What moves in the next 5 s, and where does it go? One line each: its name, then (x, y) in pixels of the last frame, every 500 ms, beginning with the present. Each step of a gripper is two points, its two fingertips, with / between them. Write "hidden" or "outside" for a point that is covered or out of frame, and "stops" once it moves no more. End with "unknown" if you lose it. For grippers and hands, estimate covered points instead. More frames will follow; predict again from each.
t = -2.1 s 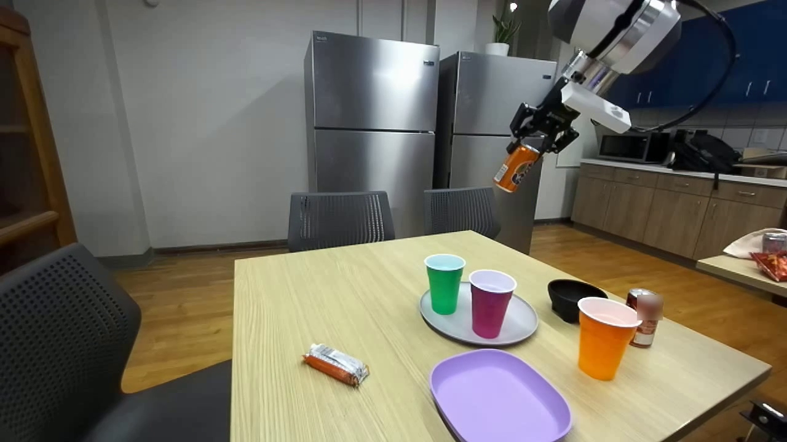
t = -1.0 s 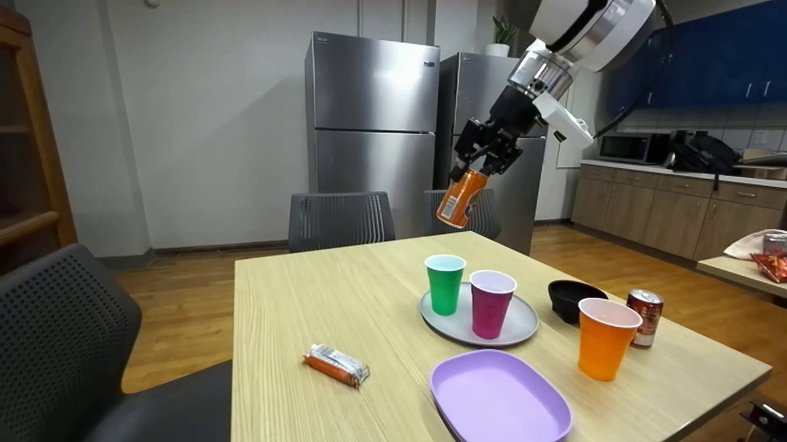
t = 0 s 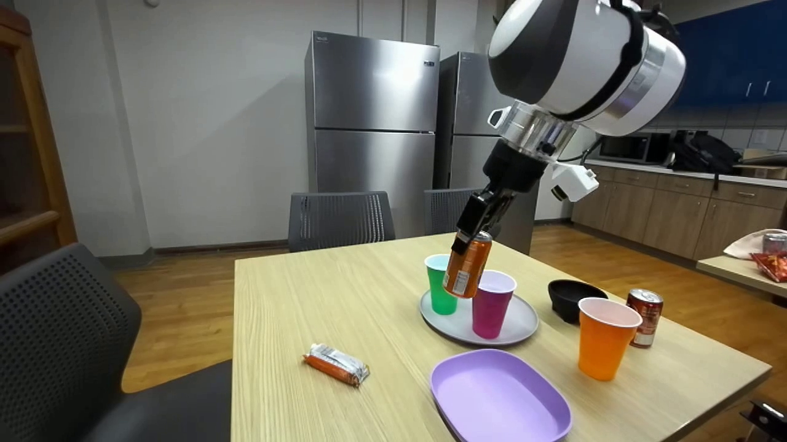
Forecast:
orange soda can: (467, 264) (490, 306) (491, 315) (486, 323) (478, 338) (477, 347) (475, 358) (474, 366) (472, 367) (470, 370) (467, 372)
gripper: (472, 243)/(459, 252) (491, 282)/(480, 297) (493, 290)/(481, 307) (488, 297)/(474, 314) (480, 310)/(464, 327) (479, 318)/(462, 336) (479, 331)/(460, 348) (478, 337)/(459, 354) (476, 339)/(456, 356) (476, 337)/(453, 357) (464, 305)/(432, 325)

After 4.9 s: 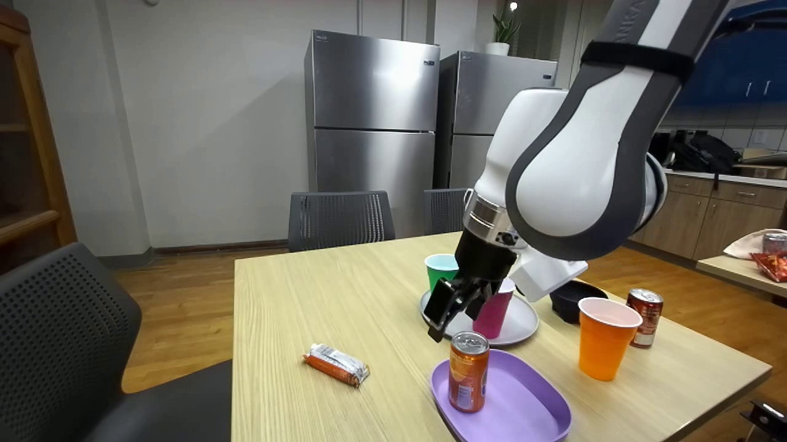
gripper: (468, 316)/(437, 338) (457, 278)/(424, 293) (469, 254)/(438, 262) (512, 234)/(479, 237) (522, 233)/(489, 235) (524, 234)/(491, 236) (543, 236)/(510, 237) (573, 249)/(539, 251) (597, 269)/(559, 273) (601, 287)/(561, 291) (605, 311)/(565, 316)

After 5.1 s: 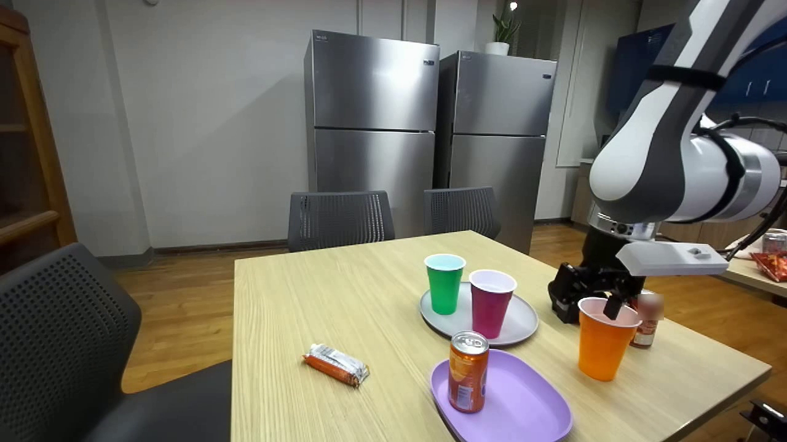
orange plastic cup: (605, 338) (606, 339) (603, 338) (607, 318) (592, 288) (568, 262) (550, 259) (534, 267) (521, 275) (513, 277) (510, 282)
gripper: (606, 315)/(566, 320) (595, 322)/(571, 325) (582, 323)/(580, 323) (591, 304)/(589, 304) (576, 273)/(574, 274) (552, 246)/(550, 247) (535, 242)/(533, 242) (519, 256)/(517, 256) (505, 259)/(503, 259) (498, 262)/(497, 262) (496, 268)/(494, 268)

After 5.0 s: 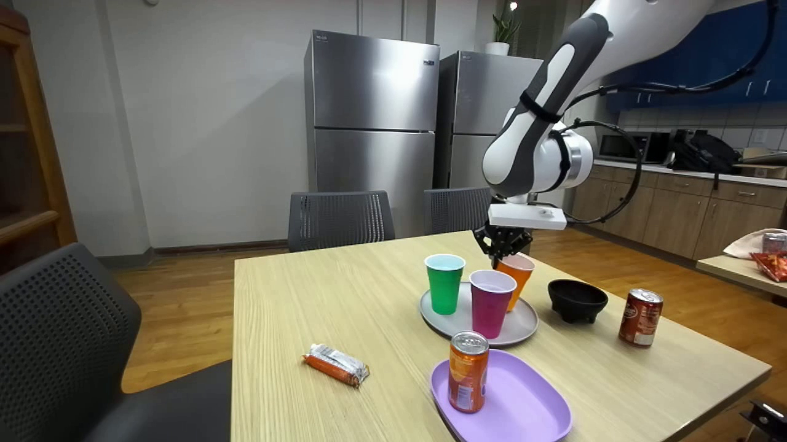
gripper: (496, 268)/(494, 268) (507, 266)/(487, 266) (515, 246)/(479, 245) (523, 228)/(487, 226) (544, 218)/(510, 217) (587, 216)/(555, 216) (597, 220)/(564, 221) (597, 221)/(565, 221) (623, 227)/(593, 229) (648, 236)/(624, 240) (654, 250)/(632, 256)

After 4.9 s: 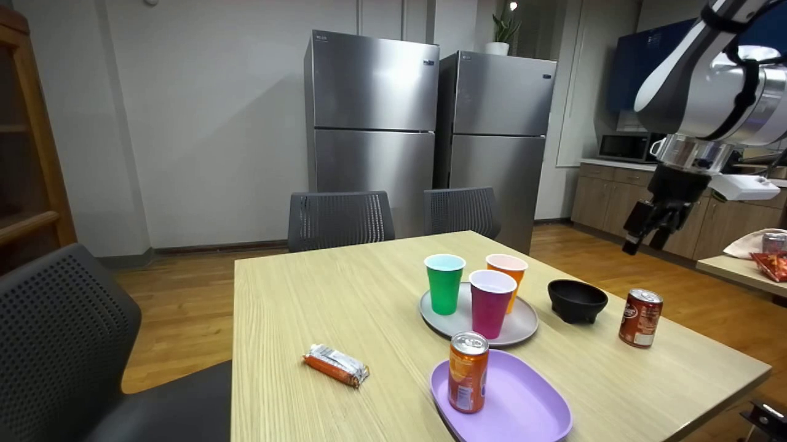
dark red soda can: (641, 318) (641, 318) (641, 318) (641, 318) (641, 318) (640, 318) (638, 317) (632, 301) (623, 276) (613, 268) (606, 271)
gripper: (654, 247)/(632, 254) (657, 263)/(635, 271) (658, 275)/(637, 284) (657, 284)/(638, 295) (660, 292)/(642, 304) (657, 295)/(640, 308) (651, 302)/(640, 310) (640, 290)/(629, 297) (635, 260)/(625, 264) (623, 253)/(615, 257) (617, 254)/(610, 260)

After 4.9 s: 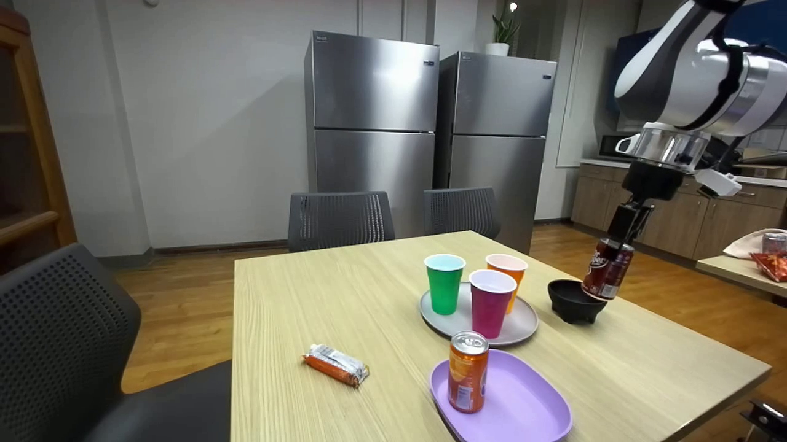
dark red soda can: (607, 269) (603, 276) (593, 289) (572, 290) (553, 292) (545, 300) (536, 309) (529, 320) (531, 341) (533, 362) (535, 373)
gripper: (618, 254)/(611, 259) (614, 258)/(606, 266) (604, 268)/(596, 279) (581, 267)/(574, 279) (561, 270)/(555, 283) (543, 276)/(535, 287) (542, 284)/(535, 295) (540, 298)/(529, 310) (539, 321)/(523, 334) (547, 339)/(528, 353) (554, 352)/(534, 366)

